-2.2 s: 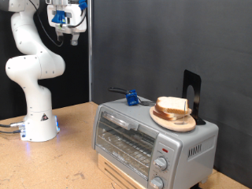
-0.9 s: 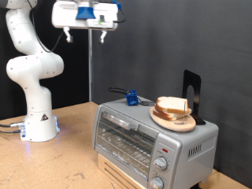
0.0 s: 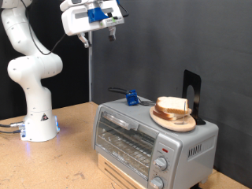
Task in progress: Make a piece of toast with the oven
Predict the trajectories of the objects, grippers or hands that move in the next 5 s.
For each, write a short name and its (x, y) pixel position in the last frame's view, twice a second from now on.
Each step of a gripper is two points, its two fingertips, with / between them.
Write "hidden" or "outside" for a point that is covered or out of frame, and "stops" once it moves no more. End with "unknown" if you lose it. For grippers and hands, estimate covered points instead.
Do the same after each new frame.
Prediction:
glass oven door: (123, 143) (123, 143) (123, 143) (123, 143) (123, 143) (123, 143) (122, 144) (120, 145) (116, 148) (113, 151) (108, 156)
gripper: (90, 47)/(111, 41) (92, 54)/(110, 45) (97, 69)/(116, 59) (96, 79)/(116, 69) (95, 80)/(114, 68) (95, 101)/(115, 90) (90, 120)/(110, 110) (82, 129)/(104, 119) (75, 138)/(98, 128) (69, 146)/(93, 136) (63, 153)/(88, 144)

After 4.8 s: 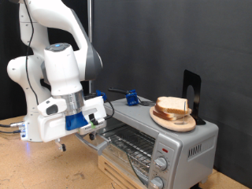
glass oven door: (110, 154) (106, 159) (103, 164) (101, 169) (99, 175) (97, 177) stops
gripper: (65, 149)/(91, 140) (57, 158)/(84, 150) (48, 165)/(75, 157) (45, 173)/(73, 166) (41, 187)/(69, 181) outside (35, 176)/(63, 165) (54, 161)/(78, 146) (64, 130)/(86, 113) (63, 118)/(85, 102) (88, 97)/(103, 82)

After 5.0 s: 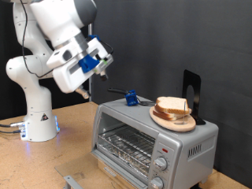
gripper: (88, 97)/(103, 82) (98, 84)/(110, 73) (113, 66)/(116, 59) (111, 59)/(116, 53) (113, 65)/(117, 59) (121, 78)/(124, 73) (125, 90)/(127, 84) (128, 98)/(130, 91) (132, 100)/(134, 93) (134, 100)/(135, 94) (134, 99)/(135, 94)

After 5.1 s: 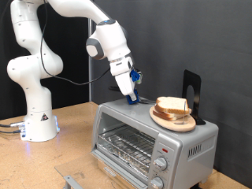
spatula with blue grip block: (135, 97) (135, 97) (135, 97) (135, 98) (135, 98) (135, 98) (134, 97) (134, 97) (136, 87) (136, 83) (126, 83)
gripper: (135, 99)/(136, 94) (134, 99)/(136, 94) (131, 101)/(134, 93) (130, 97)/(130, 90) (129, 101)/(129, 93) (130, 102)/(130, 95) (131, 101)/(131, 96) (131, 100)/(131, 96) (133, 92)/(134, 88) (132, 86)/(134, 82) (120, 87)/(123, 83)

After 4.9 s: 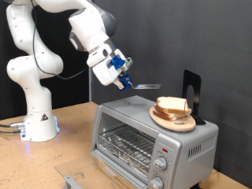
spatula with blue grip block: (128, 83) (114, 83) (111, 85) (119, 85) (127, 85) (130, 85) (132, 85) (132, 85) (134, 88) (138, 92) (140, 94)
gripper: (123, 87)/(126, 83) (108, 88)/(112, 83) (104, 89)/(108, 86) (109, 89)/(112, 85) (120, 87)/(123, 83) (125, 87)/(128, 82) (126, 87)/(129, 82) (124, 87)/(128, 82) (125, 91)/(130, 86) (130, 93)/(134, 89) (134, 96)/(138, 92)

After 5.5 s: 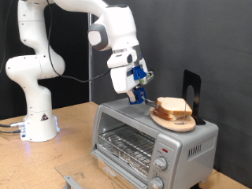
spatula with blue grip block: (143, 97) (145, 98) (147, 98) (150, 99) (153, 100) (154, 98) (151, 94) (145, 86) (139, 80) (126, 82) (117, 83)
slice of white bread: (174, 106) (174, 106) (175, 106) (177, 106) (178, 106) (178, 105) (175, 100) (169, 91) (163, 85) (150, 86) (141, 87)
gripper: (134, 100)/(139, 97) (138, 103)/(142, 99) (140, 102)/(144, 98) (143, 102)/(147, 98) (145, 103)/(150, 99) (150, 102)/(153, 97) (145, 97)/(148, 93) (139, 90)/(142, 85) (132, 83)/(135, 78) (124, 86)/(128, 82) (102, 87)/(107, 82)

